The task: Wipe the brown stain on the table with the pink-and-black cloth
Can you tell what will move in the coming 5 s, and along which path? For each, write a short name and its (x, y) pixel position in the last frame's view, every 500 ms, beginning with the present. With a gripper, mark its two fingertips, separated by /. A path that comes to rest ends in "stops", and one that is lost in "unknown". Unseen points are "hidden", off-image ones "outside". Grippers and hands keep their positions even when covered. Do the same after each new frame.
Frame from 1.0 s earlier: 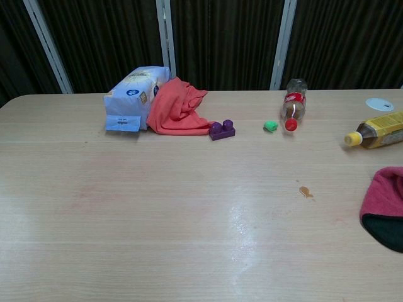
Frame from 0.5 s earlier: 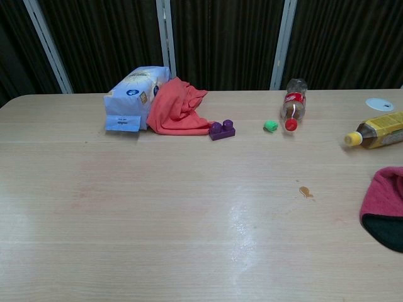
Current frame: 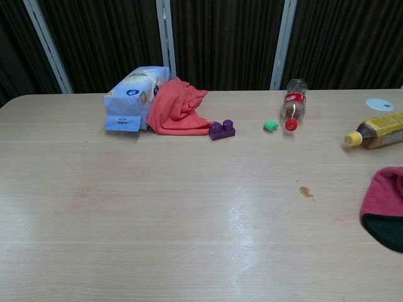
pink-and-black cloth: (401, 209) (401, 209) (401, 209) (401, 209) (399, 206) (382, 201) (334, 180) (327, 187) (371, 188) (368, 197) (290, 204)
robot gripper: outside outside outside (402, 211)/(398, 154) (402, 203)/(401, 167) (385, 203)/(378, 171) (331, 175)/(328, 143) (322, 185)/(321, 153) (375, 188)/(375, 157) (355, 199)/(354, 167) (272, 204)/(271, 171)

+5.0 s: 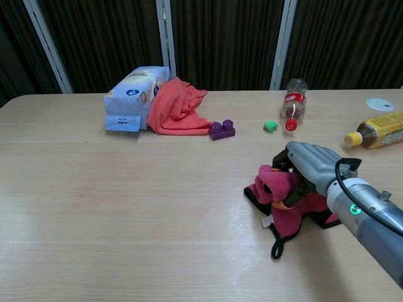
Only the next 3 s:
pink-and-black cloth: (290, 204) (317, 189) (372, 175) (377, 154) (368, 174) stops
robot gripper: (272, 204)/(271, 171) (309, 189)/(307, 159) (379, 173)/(377, 142) (395, 143)/(394, 105) (402, 142)/(394, 87) outside outside

